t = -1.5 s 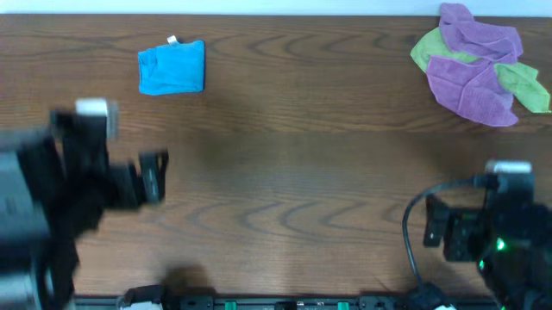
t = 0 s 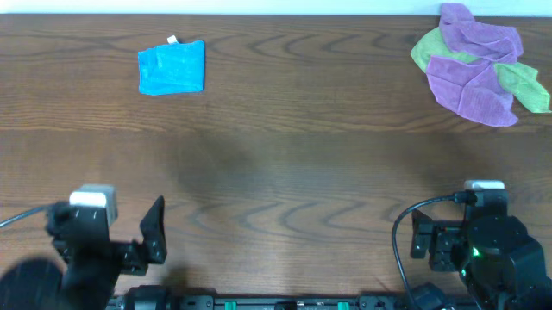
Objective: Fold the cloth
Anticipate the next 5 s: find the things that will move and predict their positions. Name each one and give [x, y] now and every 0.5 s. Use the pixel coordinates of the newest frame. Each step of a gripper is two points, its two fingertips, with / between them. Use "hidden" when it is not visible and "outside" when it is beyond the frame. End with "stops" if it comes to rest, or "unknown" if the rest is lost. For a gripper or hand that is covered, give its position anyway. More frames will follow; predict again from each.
robot's left gripper: [99, 183]/[160, 194] [128, 170]/[180, 184] [144, 174]/[190, 187] [140, 176]/[185, 185] [136, 178]/[181, 185] stops
robot's right gripper: [413, 211]/[472, 210] [413, 211]/[472, 211] [413, 211]/[472, 211] [413, 211]/[472, 211] [413, 211]/[472, 211] [413, 211]/[472, 211] [413, 211]/[472, 211] [433, 194]/[496, 199] [428, 194]/[480, 206] [403, 199]/[449, 205] [405, 196]/[452, 202]

